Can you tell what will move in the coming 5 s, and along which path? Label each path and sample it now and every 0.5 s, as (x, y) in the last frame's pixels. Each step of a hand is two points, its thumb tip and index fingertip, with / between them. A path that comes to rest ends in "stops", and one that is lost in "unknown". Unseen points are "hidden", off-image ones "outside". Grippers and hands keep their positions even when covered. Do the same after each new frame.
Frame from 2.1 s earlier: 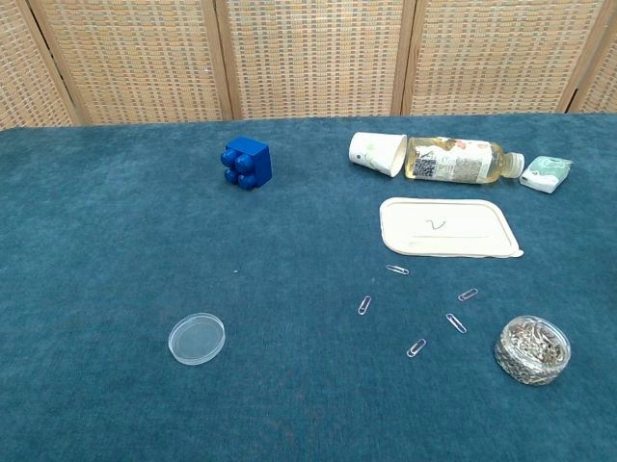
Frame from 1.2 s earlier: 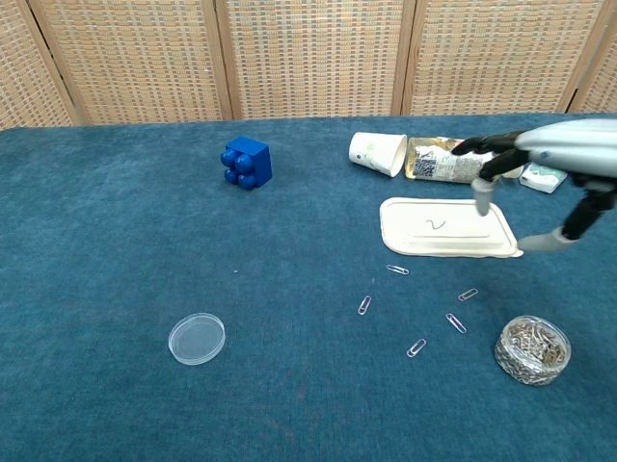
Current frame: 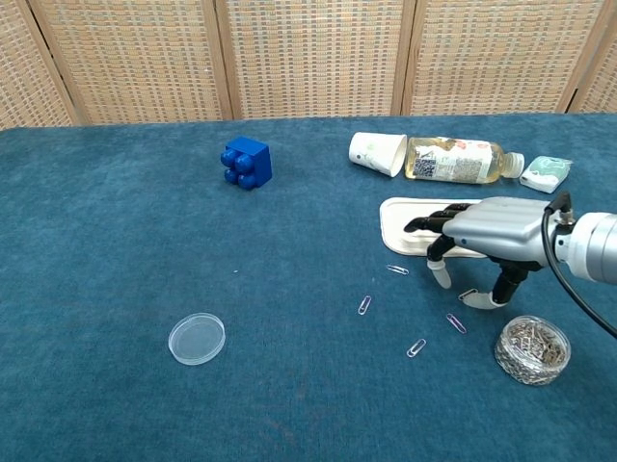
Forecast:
metal paper clip: (468, 295) (468, 294) (469, 290) (471, 286) (482, 276) (495, 276) (528, 306) (525, 324) (526, 331) (531, 336) (529, 341)
five-fingered robot hand: (465, 299)/(447, 286) (466, 302)/(452, 291) (467, 297)/(457, 293) (470, 293)/(461, 290) (480, 283)/(476, 280) (494, 284)/(490, 282) (528, 316)/(523, 314) (525, 332)/(520, 329) (528, 334)/(523, 330) (506, 299)/(502, 291) (444, 248)/(437, 235)

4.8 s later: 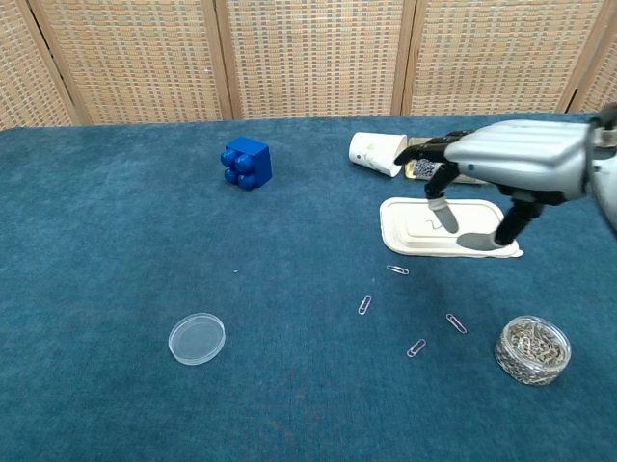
metal paper clip: (397, 269) (397, 269) (397, 269) (397, 269) (397, 269) (401, 267) (406, 260) (416, 255) (445, 249) (530, 294) (532, 319)
five-fingered robot hand: (459, 241)/(454, 231) (414, 262)/(402, 244) (389, 271)/(379, 252) (387, 273)/(378, 258) (392, 276)/(383, 263) (396, 273)/(392, 267) (402, 264)/(397, 266) (413, 258)/(408, 262) (442, 253)/(438, 257) (529, 301)/(523, 305) (531, 325)/(524, 330)

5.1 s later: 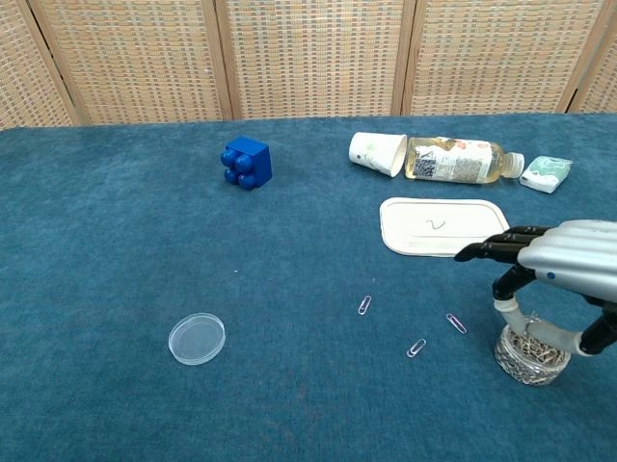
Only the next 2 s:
metal paper clip: (530, 322) (529, 336) (533, 338) (531, 344) (531, 344)
five-fingered robot hand: (529, 328)/(523, 333) (527, 341)/(522, 346) (535, 346)/(522, 341) (555, 336)/(517, 304) (593, 243)/(530, 205)

